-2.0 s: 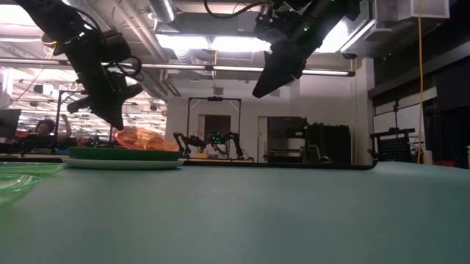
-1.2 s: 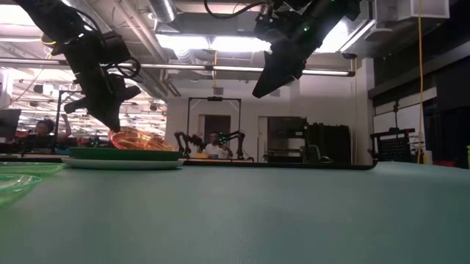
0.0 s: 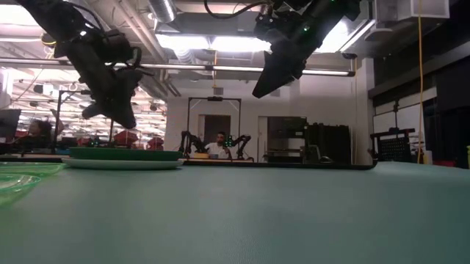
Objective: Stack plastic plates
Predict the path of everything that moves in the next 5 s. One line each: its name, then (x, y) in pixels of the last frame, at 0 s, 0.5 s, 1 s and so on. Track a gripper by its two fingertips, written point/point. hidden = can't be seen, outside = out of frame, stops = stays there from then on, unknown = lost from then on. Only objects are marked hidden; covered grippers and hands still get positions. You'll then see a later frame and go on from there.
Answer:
translucent green plate: (23, 169) (23, 169) (23, 169) (23, 169) (23, 169) (23, 169) (31, 162) (35, 169) (41, 171) (46, 171) (46, 171)
robot's left gripper: (131, 127)/(134, 125) (134, 123)/(135, 120) (73, 134)/(72, 131) (64, 140)/(62, 137) (65, 141)/(60, 137) (58, 153)/(49, 152) (51, 165)/(43, 166) (47, 165)/(38, 166) (79, 165)/(72, 164) (110, 151)/(104, 149) (104, 150)/(96, 151)

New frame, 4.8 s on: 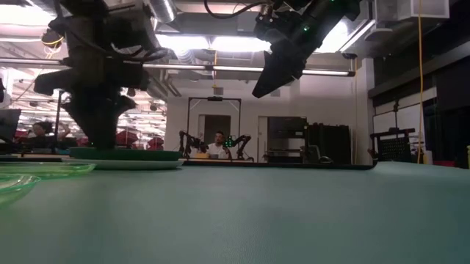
translucent green plate: (46, 171) (46, 171) (46, 171) (46, 171) (62, 170) (78, 168) (137, 150) (165, 141) (158, 143) (147, 144) (147, 147)
robot's left gripper: (110, 149)/(102, 149) (107, 151)/(99, 151) (100, 154)/(89, 153) (90, 173)/(78, 171) (85, 175)/(82, 175) (100, 166)/(100, 166) (157, 130)/(157, 130) (160, 128)/(160, 128) (143, 131)/(143, 130) (126, 134)/(126, 134) (125, 134)/(125, 134)

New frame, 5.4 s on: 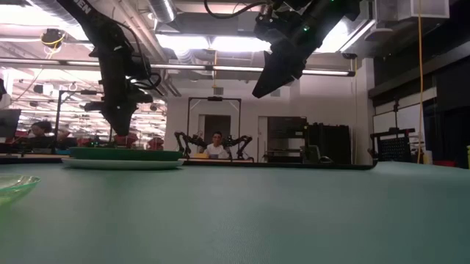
translucent green plate: (12, 188) (12, 188) (12, 188) (12, 188) (12, 188) (12, 188) (12, 188) (12, 188) (12, 188) (12, 187) (12, 175)
robot's left gripper: (121, 135)/(125, 134) (131, 133)/(135, 132) (131, 129)/(132, 127) (94, 119)/(91, 115) (5, 101)/outside outside outside outside outside outside outside
robot's right gripper: (254, 94)/(257, 95) (254, 94)/(256, 96) (256, 96)/(259, 98) (286, 84)/(285, 85) (333, 72)/(329, 74) (347, 77)/(343, 79) (356, 78)/(352, 81) (372, 77)/(367, 80) (379, 65)/(373, 68) stops

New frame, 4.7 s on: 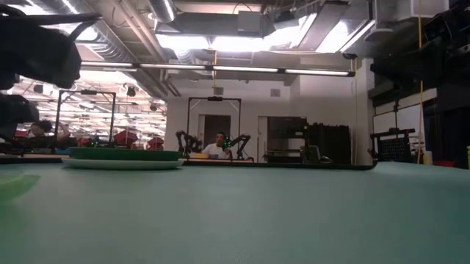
translucent green plate: (12, 187) (12, 166) (63, 156) (125, 149) (176, 143) (179, 143) (161, 145) (151, 145) (139, 150) (137, 150) hidden
robot's left gripper: outside outside outside (124, 127)/(124, 127) (166, 129)/(166, 129) (162, 132)/(162, 132) (141, 134)/(141, 134) (127, 137)/(127, 137) (120, 142)/(120, 142) (117, 143)/(121, 142) (120, 136)/(123, 135)

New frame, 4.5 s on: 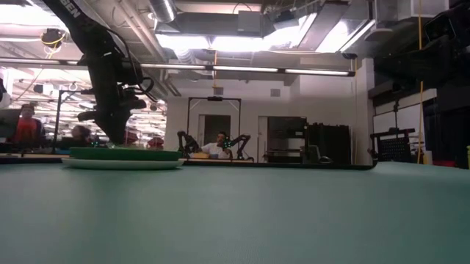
robot's left gripper: (117, 143)/(121, 142) (120, 136)/(123, 135) (166, 102)/(167, 101) (214, 18)/(214, 17) outside (110, 18)/(109, 18) (104, 28)/(103, 27) (102, 39)/(102, 39) (102, 48)/(102, 47) stops

